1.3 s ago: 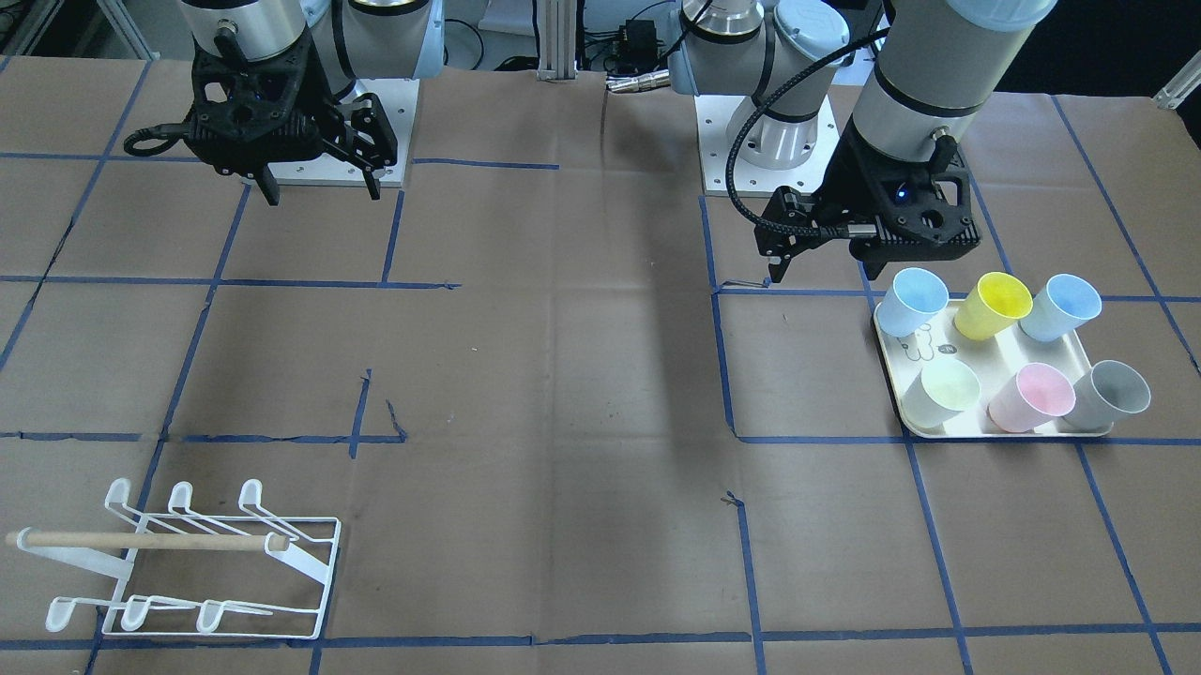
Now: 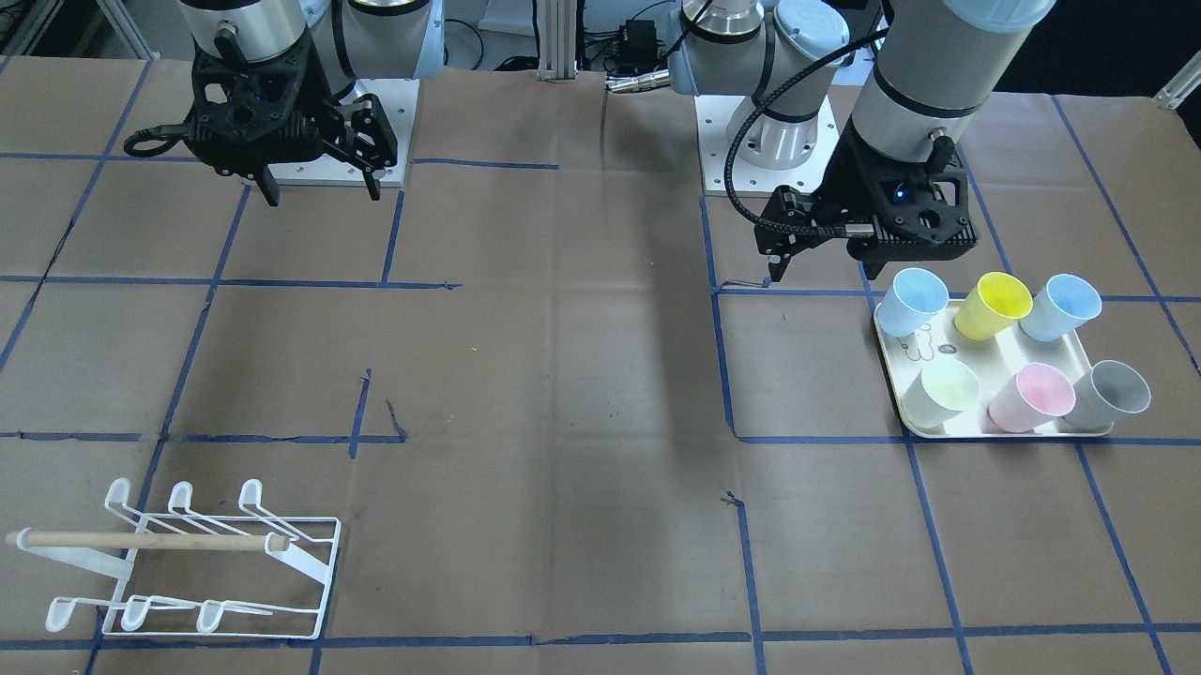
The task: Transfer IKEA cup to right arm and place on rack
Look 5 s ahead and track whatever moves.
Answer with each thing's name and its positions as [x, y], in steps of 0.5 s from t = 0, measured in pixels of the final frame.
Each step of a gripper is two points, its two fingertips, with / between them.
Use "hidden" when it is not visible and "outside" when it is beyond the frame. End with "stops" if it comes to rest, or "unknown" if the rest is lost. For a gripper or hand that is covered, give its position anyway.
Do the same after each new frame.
white plastic cup: [940, 390] [940, 390] [940, 390] [940, 390] [940, 390] [940, 390] [940, 390] [940, 390] [940, 390] [955, 399] [977, 414]
robot's left gripper: [864, 274]/[779, 275] [901, 283]/[815, 283] [1027, 294]/[943, 292] [1047, 309]/[967, 305] [998, 348]/[927, 344] [966, 376]/[900, 373] [956, 389]/[893, 386] [947, 389]/[902, 387] [935, 387]/[932, 387] [987, 379]/[985, 379] [1009, 388]/[1007, 388]

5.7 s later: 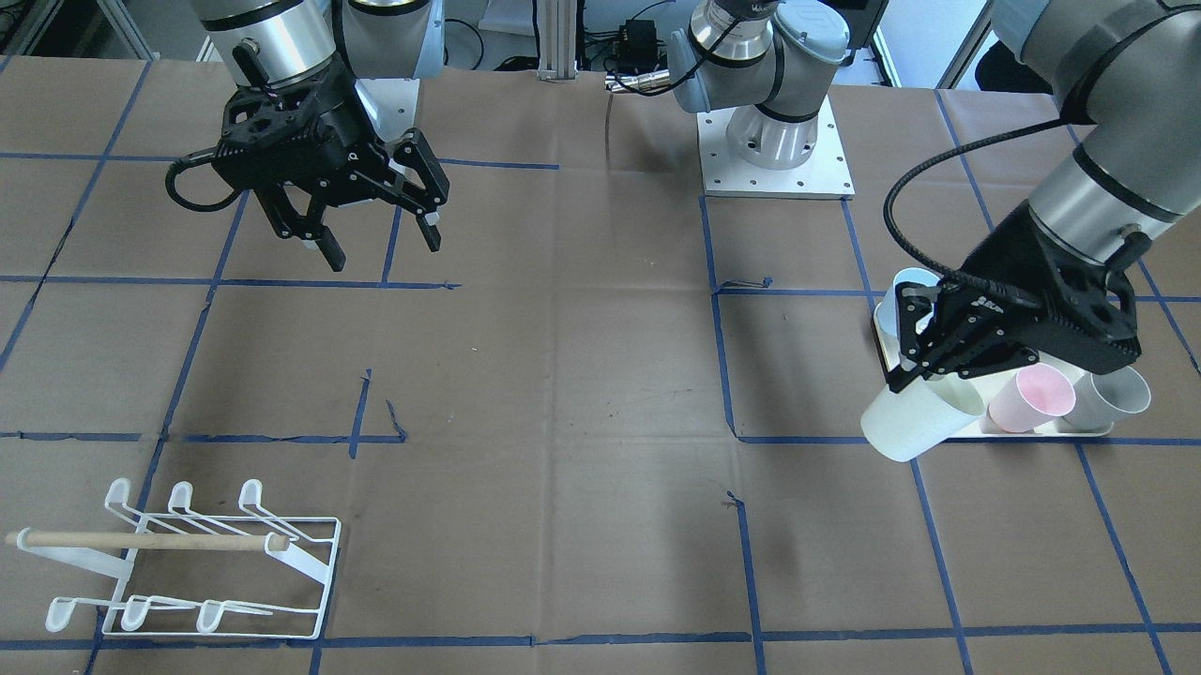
white plastic cup: [921, 416] [784, 358] [687, 314] [633, 293] [605, 294] [588, 291] [583, 285] stops
robot's left gripper: [854, 373]/[852, 372] [746, 324]/[744, 322] [678, 275]/[677, 272] [621, 257]/[620, 255] [594, 265]/[593, 262] [577, 256]/[575, 254] stops
robot's right gripper: [461, 254]/[378, 278] [509, 234]/[448, 274] [491, 202]/[468, 244] [476, 180]/[483, 220] [473, 194]/[490, 224] [487, 233]/[499, 252] [500, 266]/[508, 282] [528, 291]/[527, 306] [544, 294]/[540, 308] [563, 305]/[555, 317] [566, 306]/[559, 318]

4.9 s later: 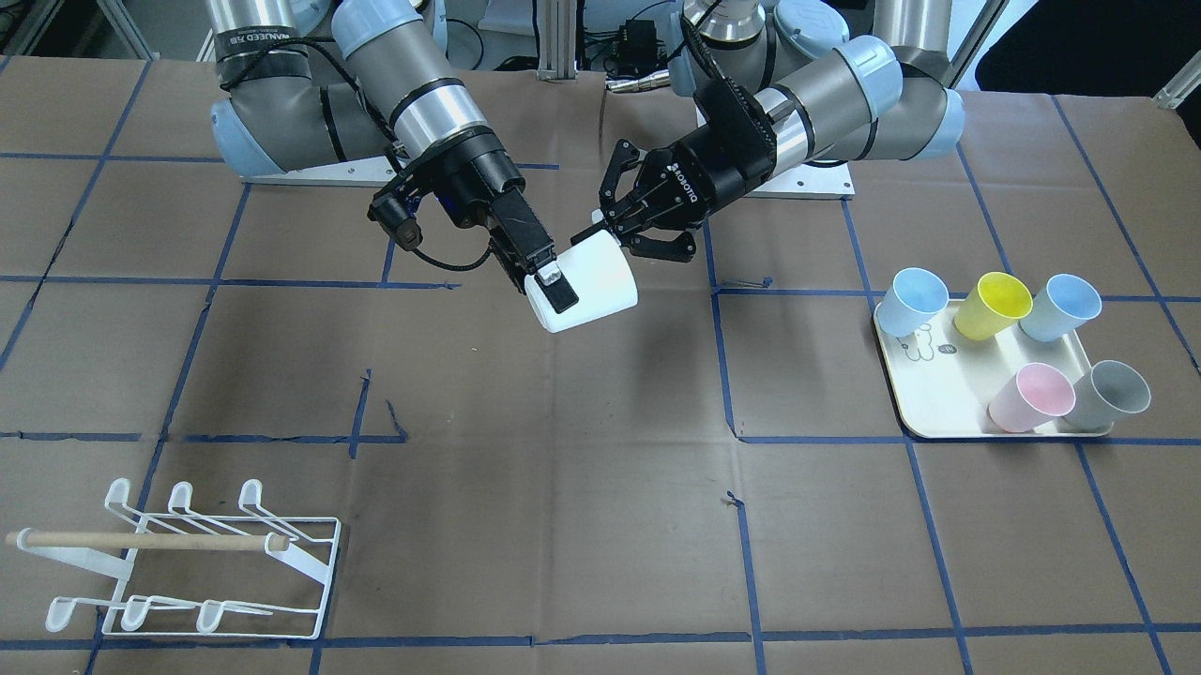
white plastic cup: [582, 283] [583, 281] [585, 279] [568, 291] [513, 332] [458, 374] [354, 437] [245, 502] [180, 564] [153, 621] [168, 634]
robot's left gripper: [574, 250]/[573, 248] [574, 250]/[573, 247] [583, 262]/[568, 239] [615, 283]/[569, 210] [694, 312]/[633, 238] [807, 392]/[731, 346] [842, 410]/[759, 398] [881, 305]/[791, 301] [879, 262]/[788, 256] [905, 243]/[820, 241] [964, 220]/[887, 220]
robot's right gripper: [566, 305]/[558, 318] [570, 310]/[563, 319] [572, 309]/[566, 318] [573, 312]/[565, 321] [555, 336]/[549, 345] [446, 403]/[435, 415] [353, 462]/[313, 475] [248, 512]/[178, 524] [201, 586]/[117, 598] [159, 664]/[74, 673] [182, 665]/[102, 673]

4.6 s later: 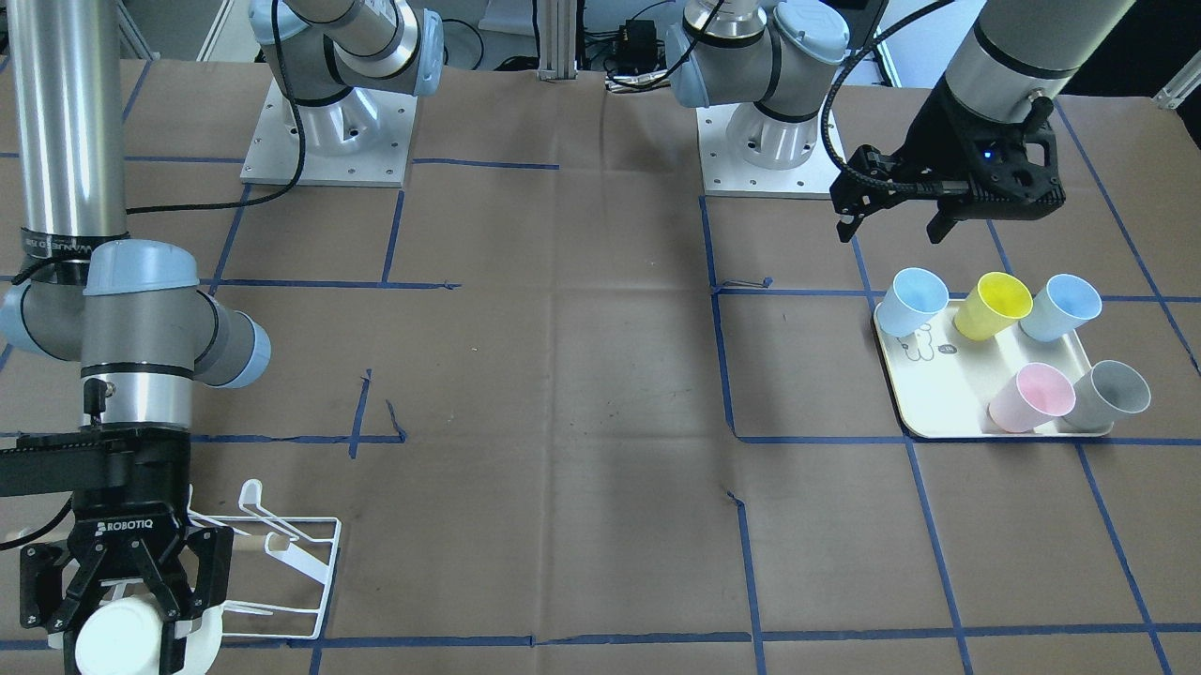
white plastic cup: [146, 636] [175, 633] [204, 630] [225, 626] [229, 620] stops
light blue plastic cup: [912, 302] [912, 302] [912, 302] [912, 302] [912, 302] [920, 303] [934, 304] [949, 305] [997, 312] [1004, 333] [878, 373]
robot's left gripper: [921, 239]/[840, 237] [974, 213]/[899, 214] [990, 210]/[919, 209] [951, 265]/[888, 265] [932, 288]/[872, 287] [923, 295]/[866, 294] [916, 290]/[880, 290] [910, 292]/[909, 292] [984, 278]/[982, 278] [1003, 336]/[1001, 335] [888, 400]/[886, 399]
robot's right gripper: [163, 671]/outside [190, 660]/[112, 668] [214, 647]/[138, 656] [227, 631]/[118, 642] [209, 624]/[93, 636] [240, 559]/[118, 579] [319, 436]/[230, 466] [408, 352]/[360, 390] [444, 285]/[441, 331] [449, 274]/[462, 317] [426, 276]/[444, 318]

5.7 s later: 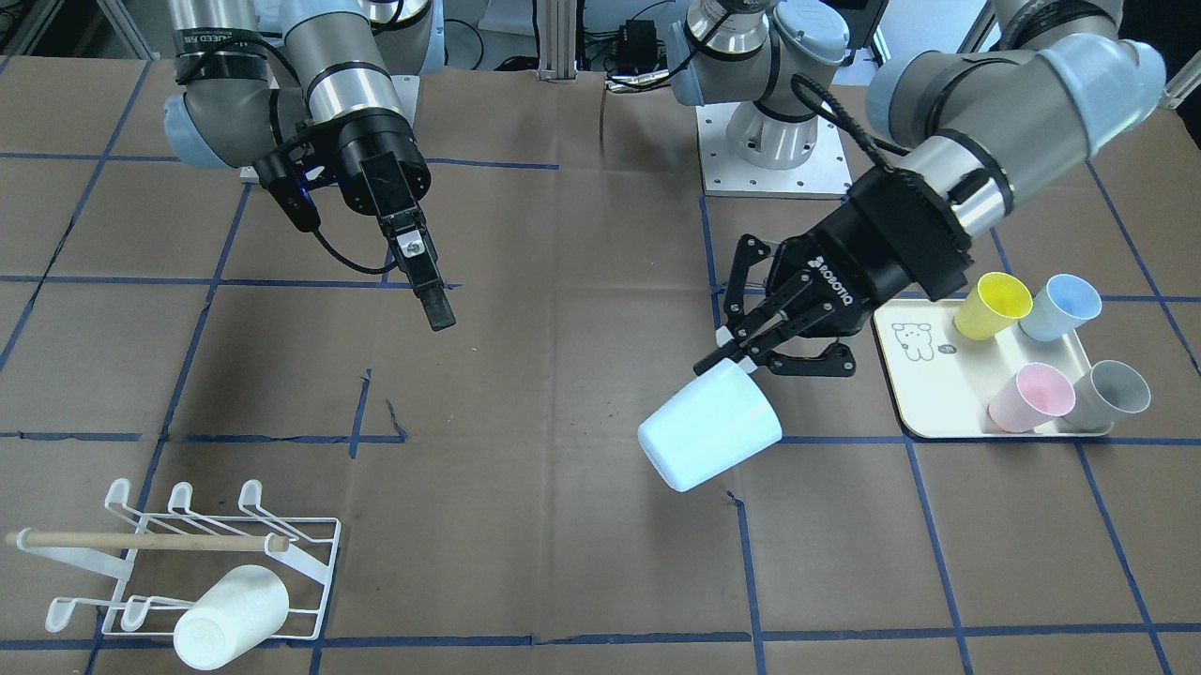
light blue plastic cup: [709, 427] [661, 396] [612, 365] [590, 351] [588, 350] [586, 349] [585, 348] [584, 345] [584, 344] [580, 350] [573, 360]
robot's left gripper: [706, 378]/[704, 376] [629, 354]/[628, 352] [592, 319]/[591, 317] [586, 311]/[584, 309] [583, 310]/[581, 308] [581, 310]/[580, 308] [580, 309]/[578, 307] [577, 307]/[576, 305] [577, 306]/[576, 304] [593, 320]/[569, 287] [651, 350]/[586, 272]
robot's right gripper: [427, 287]/[444, 324] [444, 310]/[462, 332] [481, 317]/[498, 330] [507, 330]/[519, 340] [537, 352]/[545, 360] [559, 367]/[563, 373] [568, 371]/[570, 377] [576, 375]/[576, 379] [579, 377]/[576, 382] stops

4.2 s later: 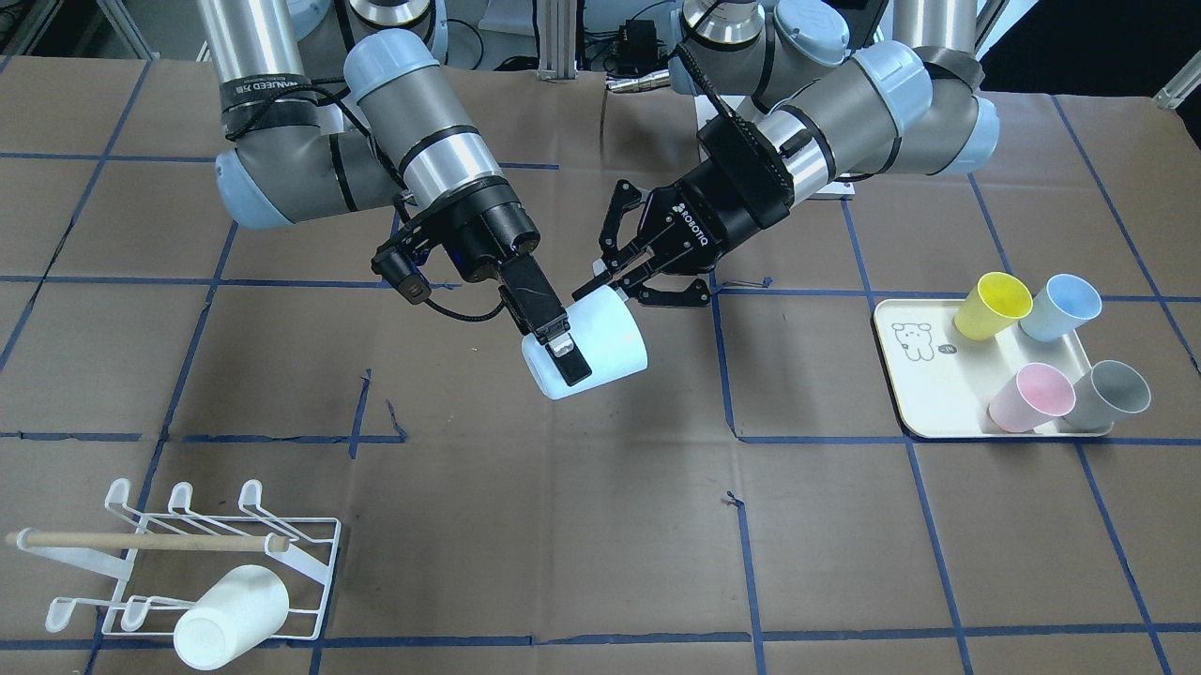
light blue plastic cup: [584, 343] [577, 353] [571, 364] [503, 398] [374, 447] [215, 495] [142, 536] [75, 576] [9, 617] [17, 617] [29, 615]
robot's left gripper: [578, 306]/[576, 304] [607, 329]/[566, 274] [683, 362]/[614, 288] [778, 402]/[700, 343] [844, 437]/[758, 406] [875, 370]/[785, 359] [885, 274]/[797, 271] [875, 266]/[790, 265] [875, 276]/[788, 276] stops
robot's right gripper: [580, 377]/[576, 382] [580, 378]/[576, 383] [579, 392]/[573, 396] [514, 430]/[504, 436] [399, 476]/[376, 487] [229, 528]/[189, 536] [91, 598]/[23, 604] [18, 644]/outside outside [9, 660]/outside [47, 646]/outside

